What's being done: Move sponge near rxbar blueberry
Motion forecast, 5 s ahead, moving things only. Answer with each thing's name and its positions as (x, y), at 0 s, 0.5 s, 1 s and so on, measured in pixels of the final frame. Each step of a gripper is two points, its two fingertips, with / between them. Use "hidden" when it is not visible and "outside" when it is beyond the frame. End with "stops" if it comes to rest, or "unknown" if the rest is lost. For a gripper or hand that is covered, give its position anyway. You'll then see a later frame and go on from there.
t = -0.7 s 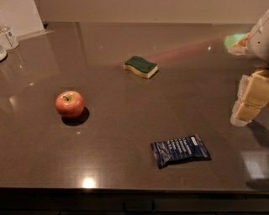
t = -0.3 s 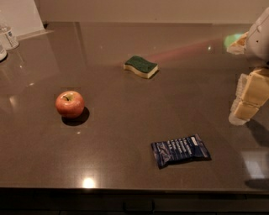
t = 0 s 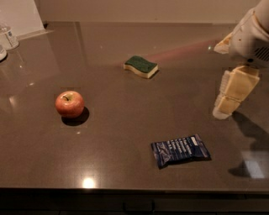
green and yellow sponge: (141, 67) (141, 67) (141, 67) (141, 67) (141, 67) (141, 67) (141, 67) (141, 67) (142, 67) (143, 67) (149, 69)
robot gripper: (219, 116)/(215, 50) (186, 105)/(189, 50) (161, 96)/(168, 50) (141, 88)/(153, 49) (135, 81)/(150, 47) (135, 81)/(149, 49) (135, 80)/(150, 51) (136, 81)/(150, 54) (140, 78)/(149, 59) (144, 76)/(150, 63) (152, 78)/(157, 64)

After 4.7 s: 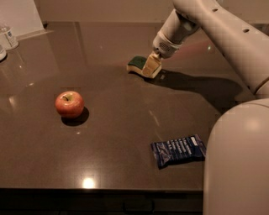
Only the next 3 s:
green and yellow sponge: (144, 67) (152, 70) (159, 73) (169, 80) (183, 96) (193, 111) (201, 123)
robot gripper: (145, 76)/(151, 63) (156, 79)/(159, 65) (166, 82)/(167, 66) (178, 90)/(175, 72) (193, 107)/(187, 85) (205, 123)/(194, 99) (213, 135)/(201, 110)

